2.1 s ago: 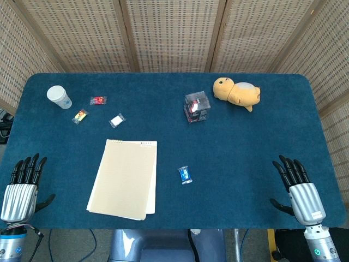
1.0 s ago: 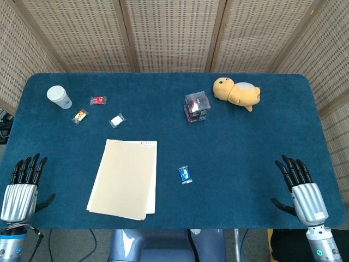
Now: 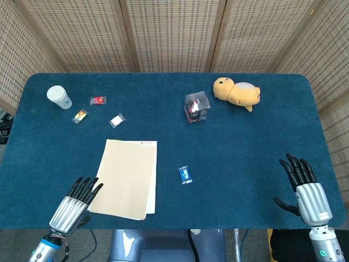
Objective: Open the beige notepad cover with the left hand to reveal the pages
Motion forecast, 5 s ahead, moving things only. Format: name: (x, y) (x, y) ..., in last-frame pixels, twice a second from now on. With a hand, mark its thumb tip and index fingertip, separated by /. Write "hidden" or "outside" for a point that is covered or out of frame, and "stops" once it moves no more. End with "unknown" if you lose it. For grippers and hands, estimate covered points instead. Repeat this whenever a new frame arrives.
beige notepad: (125, 179) (125, 179) (125, 179) (125, 179) (125, 178) (127, 175) (128, 171) (129, 167) (130, 165) stops
left robot hand: (90, 217)/(103, 184) (102, 216)/(115, 187) (109, 215)/(122, 189) (112, 216)/(126, 191) (114, 214)/(128, 191) (116, 210)/(130, 190) (117, 206)/(130, 186) (117, 199)/(128, 180) (117, 192)/(126, 173) (117, 186)/(125, 167) (118, 172)/(122, 156)

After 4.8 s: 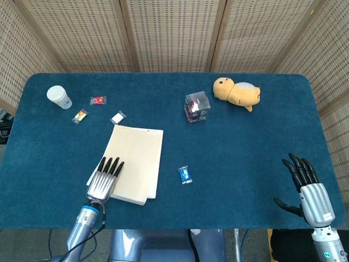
beige notepad: (129, 164) (130, 160) (127, 164) (118, 172) (115, 185) (112, 196) (110, 198) (112, 185) (114, 182) (116, 178) (120, 172)
left robot hand: (117, 180)/(124, 162) (120, 160)/(119, 146) (116, 162)/(115, 146) (106, 171)/(106, 154) (104, 186)/(105, 169) (102, 199)/(103, 182) (97, 197)/(98, 179) (103, 170)/(102, 152) (108, 150)/(107, 131) (117, 133)/(115, 114) (127, 119)/(125, 101)

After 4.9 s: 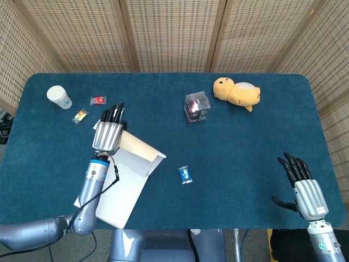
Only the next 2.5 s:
beige notepad: (119, 174) (123, 167) (124, 165) (127, 162) (129, 159) (131, 156)
left robot hand: (125, 122)/(123, 103) (133, 108)/(130, 91) (131, 100)/(128, 84) (109, 128)/(105, 105) (86, 156)/(83, 125) (63, 185)/(61, 146)

